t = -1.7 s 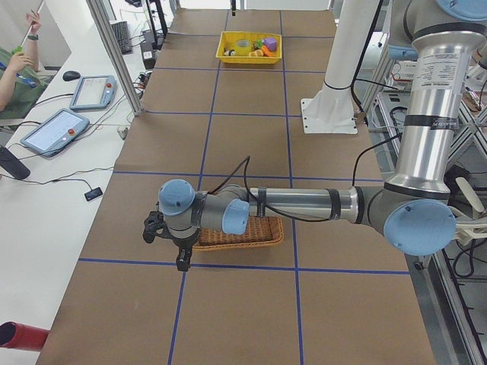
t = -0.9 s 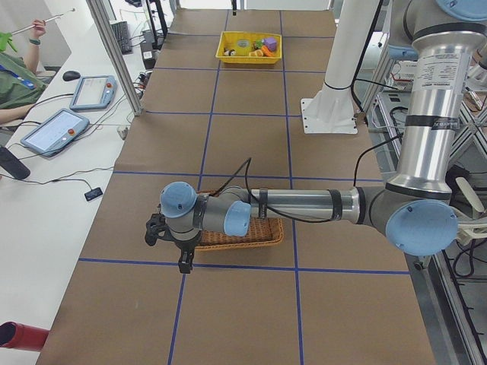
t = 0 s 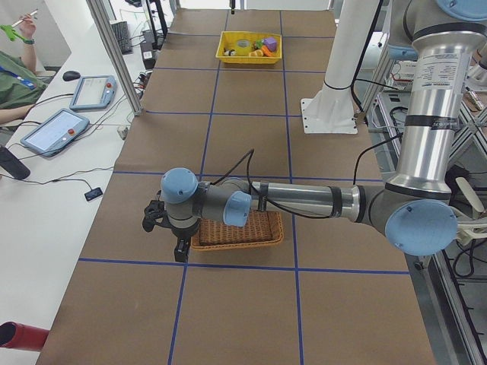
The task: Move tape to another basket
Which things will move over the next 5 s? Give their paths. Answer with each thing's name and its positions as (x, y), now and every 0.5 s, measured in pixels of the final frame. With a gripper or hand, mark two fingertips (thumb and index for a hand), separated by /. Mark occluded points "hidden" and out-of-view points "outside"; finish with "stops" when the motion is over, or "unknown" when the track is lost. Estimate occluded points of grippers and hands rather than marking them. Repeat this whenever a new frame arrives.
yellow tape roll: (243, 47) (243, 47) (243, 47) (243, 47) (243, 47) (242, 47) (240, 45) (235, 40) (227, 35) (218, 30) (227, 32)
reacher stick with green claw: (21, 25) (23, 27) (28, 28) (35, 29) (37, 24) (37, 18) (31, 11) (26, 6) (21, 6) (17, 5) (23, 8)
hand on the right: (21, 22)/(22, 16) (16, 18)/(20, 12) (14, 17)/(19, 10) (12, 18)/(16, 10) (10, 18)/(13, 9) (8, 18)/(10, 9) (7, 18)/(9, 9) (7, 18)/(8, 9) stops
robot's left gripper: (185, 259)/(192, 233) (183, 247)/(191, 222) (183, 248)/(192, 223) (183, 249)/(192, 224) (183, 248)/(192, 223) (183, 247)/(192, 222) (182, 246)/(191, 221) (176, 238)/(187, 213) (173, 234)/(184, 210) (171, 215)/(178, 191) (172, 182)/(177, 158)
robot's right gripper: (234, 20)/(233, 14) (229, 20)/(226, 15) (236, 34)/(231, 29) (242, 45)/(236, 41) (244, 49)/(238, 44) (241, 50)/(239, 48) (241, 49)/(239, 49) (234, 46)/(233, 45) (223, 37)/(222, 37) (216, 34)/(216, 35) (227, 44)/(227, 46)

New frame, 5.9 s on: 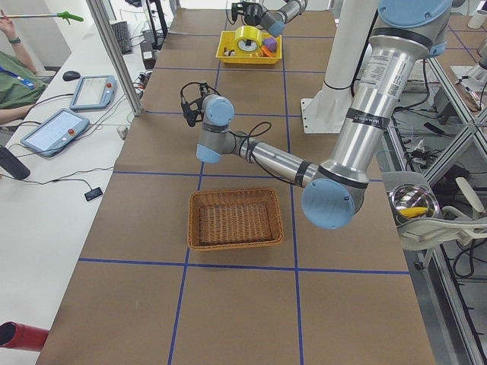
yellow tape roll: (248, 39) (253, 39) (257, 39) (261, 40) (263, 42) (265, 44) stops
reacher stick with green claw: (38, 16) (29, 19) (19, 23) (15, 23) (11, 23) (22, 25) (33, 28) (38, 27) (41, 24) (43, 21) (43, 17)
hand on the right: (2, 19)/(2, 11) (3, 18)/(4, 11) (4, 18)/(6, 12) (6, 17)/(9, 12) (9, 17)/(13, 13) (9, 17)/(12, 13) (8, 17)/(12, 12) (8, 17)/(10, 12) (8, 18)/(9, 12) (7, 20)/(7, 13) (4, 22)/(5, 16)
robot's left gripper: (213, 108)/(206, 86) (237, 78)/(230, 57) (253, 52)/(247, 32) (257, 46)/(250, 28) (259, 46)/(252, 28) (260, 46)/(253, 28) stops
robot's right gripper: (246, 45)/(247, 48) (252, 46)/(252, 49) (254, 46)/(254, 50) (257, 47)/(257, 50) (260, 49)/(260, 52) (263, 52)/(263, 56) stops

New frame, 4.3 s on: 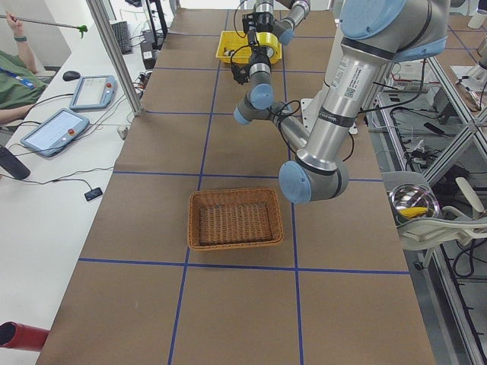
yellow tape roll: (265, 46) (264, 46) (264, 46) (264, 46) (264, 46) (260, 54) (250, 68) (226, 96) (201, 124) (208, 169) (216, 193)
reacher stick with green claw: (43, 23) (43, 19) (43, 15) (33, 10) (20, 4) (10, 16) (4, 26) (3, 31) (2, 36) (9, 21) (18, 12)
hand on the right: (8, 19)/(8, 12) (5, 21)/(6, 15) (2, 23)/(3, 17) (1, 24)/(2, 18) (1, 24)/(2, 18) (1, 23)/(3, 18) (1, 23)/(4, 18) (1, 24)/(3, 19) (0, 25)/(2, 20) (2, 22)/(3, 16) (4, 22)/(3, 14)
robot's left gripper: (260, 48)/(253, 31) (260, 48)/(254, 32) (260, 45)/(255, 32) (259, 43)/(256, 34) (260, 40)/(259, 36) (260, 45)/(259, 41) (247, 60)/(246, 55) (218, 86)/(218, 81) (203, 122)/(204, 117) (211, 168)/(212, 163) (223, 195)/(224, 190)
robot's right gripper: (261, 52)/(261, 56) (260, 53)/(260, 57) (260, 53)/(260, 57) (259, 53)/(259, 56) (256, 47)/(258, 57) (253, 43)/(255, 57) (230, 34)/(231, 44) (209, 23)/(209, 26) (207, 15)/(206, 12) (217, 16)/(215, 10) (224, 14)/(221, 6)

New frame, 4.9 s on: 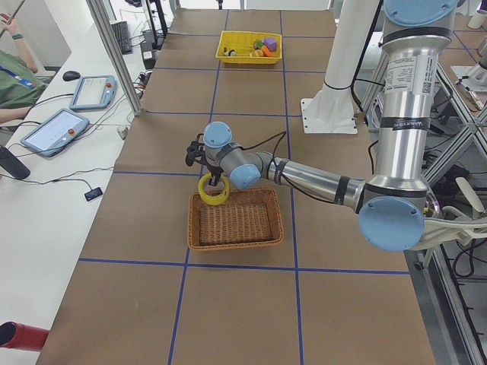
yellow tape roll: (214, 189) (222, 203) (231, 217) (234, 219) (234, 217) hidden hidden hidden hidden hidden hidden
reacher stick with green claw: (16, 12) (23, 13) (30, 13) (27, 11) (20, 8) (24, 14) (28, 21) (31, 27) (26, 35) (21, 41) (15, 43)
hand on the left: (34, 104)/(40, 106) (34, 104)/(40, 106) (34, 104)/(40, 106) (34, 104)/(40, 106) (34, 104)/(40, 106) (34, 104)/(40, 106) (34, 104)/(40, 106) (34, 104)/(40, 106) (34, 102)/(39, 103) (33, 98)/(39, 98) (31, 82)/(40, 86)
robot's left gripper: (220, 187)/(221, 183) (228, 210)/(229, 205) (228, 222)/(237, 203) (220, 240)/(232, 220) (212, 282)/(222, 256) (204, 279)/(213, 252) (205, 280)/(213, 252) (212, 279)/(217, 251) stops
robot's right gripper: (223, 14)/(220, 6) (225, 14)/(222, 6) (231, 15)/(228, 8) (239, 10)/(236, 3) (240, 9)/(237, 3) (242, 14)/(239, 7) (242, 18)/(240, 12) stops

